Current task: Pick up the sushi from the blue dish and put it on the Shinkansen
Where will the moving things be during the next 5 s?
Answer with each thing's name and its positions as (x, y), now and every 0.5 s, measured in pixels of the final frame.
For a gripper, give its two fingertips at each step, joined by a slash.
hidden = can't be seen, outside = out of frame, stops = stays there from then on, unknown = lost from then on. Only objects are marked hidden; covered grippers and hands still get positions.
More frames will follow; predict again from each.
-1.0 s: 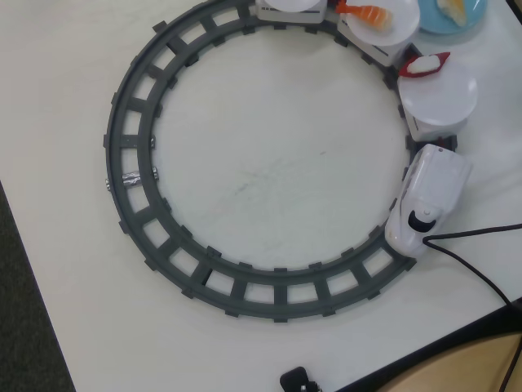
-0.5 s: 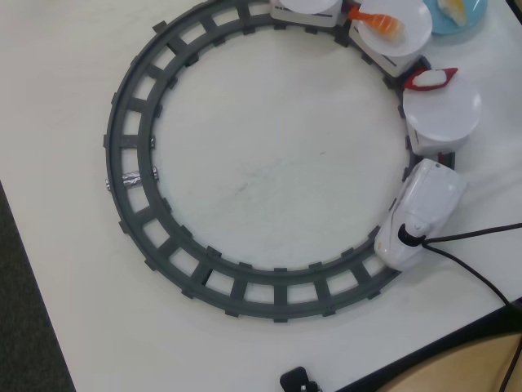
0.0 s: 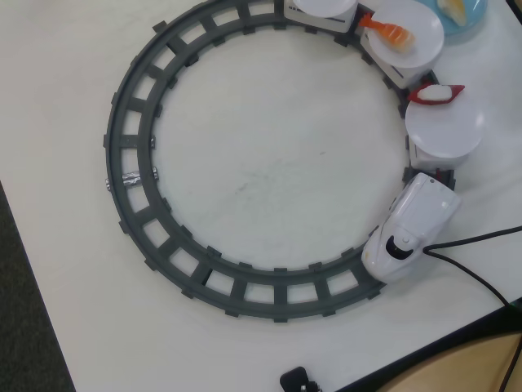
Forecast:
yellow sushi piece: (451, 4) (451, 4) (451, 4) (451, 4) (451, 4) (454, 4) hidden (460, 22) (458, 47) (447, 66) (433, 90)
white Shinkansen toy locomotive: (410, 228) (398, 240) (386, 251) (374, 262) (360, 271) (344, 278) (327, 284) (308, 287) (289, 290) (271, 291) (253, 289)
orange shrimp sushi: (389, 33) (398, 45) (407, 56) (415, 68) (421, 81) (426, 95) (430, 110) (432, 125) (431, 141) (429, 155) (425, 169)
red and white tuna sushi: (436, 94) (438, 109) (440, 124) (441, 140) (439, 155) (436, 171) (430, 186) (422, 202) (414, 216) (403, 229) (391, 240)
train car with white plate: (444, 127) (443, 142) (442, 157) (440, 173) (436, 189) (430, 204) (421, 218) (410, 232) (398, 245) (384, 256) (369, 265)
train car with white plate: (404, 38) (412, 50) (421, 63) (430, 76) (436, 90) (441, 106) (444, 122) (445, 139) (443, 155) (440, 171) (436, 187)
train car with white plate: (324, 0) (338, 3) (352, 5) (366, 9) (380, 16) (392, 25) (403, 37) (413, 49) (422, 63) (430, 76) (436, 90)
white robot gripper: outside outside outside (436, 6)/(447, 0) (427, 16)/(439, 0) (435, 14)/(444, 0) (459, 6)/(466, 0) (455, 22)/(464, 16) (443, 61)/(453, 51) (432, 80)/(443, 70) (419, 104)/(430, 91)

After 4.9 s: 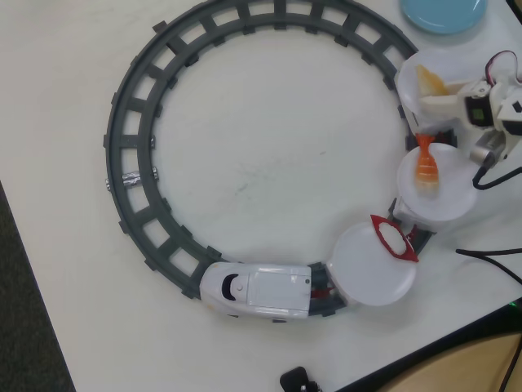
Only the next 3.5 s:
yellow sushi piece: (433, 88) (432, 96) (432, 108) (434, 125) (434, 141) (433, 156) (430, 170) (427, 180)
white Shinkansen toy locomotive: (256, 290) (240, 287) (225, 283) (210, 276) (195, 267) (182, 258) (169, 248) (162, 241)
orange shrimp sushi: (426, 167) (421, 179) (415, 193) (406, 206) (397, 219) (387, 230) (375, 240) (367, 245)
red and white tuna sushi: (393, 238) (380, 249) (367, 258) (352, 266) (336, 272) (319, 278) (301, 281) (290, 283)
train car with white plate: (372, 264) (357, 272) (341, 279) (324, 285) (307, 288) (290, 290) (271, 290) (259, 289)
train car with white plate: (437, 184) (431, 198) (423, 213) (413, 227) (402, 240) (390, 252) (375, 262) (365, 269)
train car with white plate: (435, 87) (439, 102) (443, 118) (444, 134) (444, 149) (442, 165) (438, 181) (435, 191)
white robot gripper: (420, 101)/(431, 90) (414, 113)/(429, 93) (441, 73)/(456, 57) (485, 2)/(499, 0) outside outside outside outside

